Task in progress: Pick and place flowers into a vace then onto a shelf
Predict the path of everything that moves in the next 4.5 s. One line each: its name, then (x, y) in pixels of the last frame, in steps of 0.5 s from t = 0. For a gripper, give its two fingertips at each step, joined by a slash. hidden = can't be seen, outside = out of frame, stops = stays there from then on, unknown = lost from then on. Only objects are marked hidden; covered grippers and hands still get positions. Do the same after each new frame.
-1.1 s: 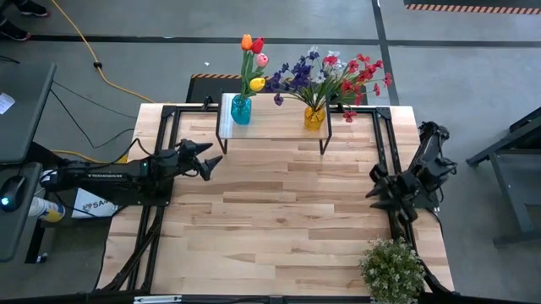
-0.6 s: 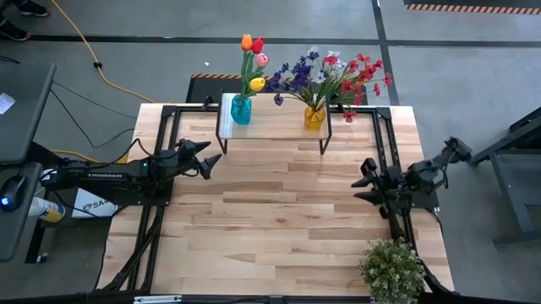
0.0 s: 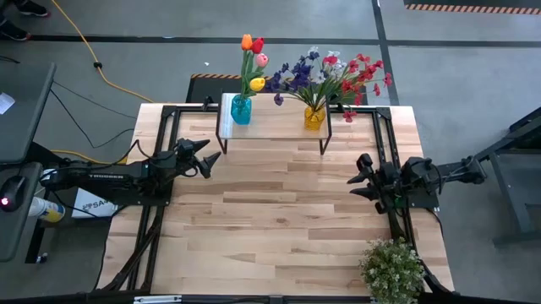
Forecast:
robot's left gripper: (210, 140)/(221, 152) (209, 139)/(220, 152) (209, 142)/(220, 155) (205, 139)/(216, 151) (201, 135)/(210, 146) stops

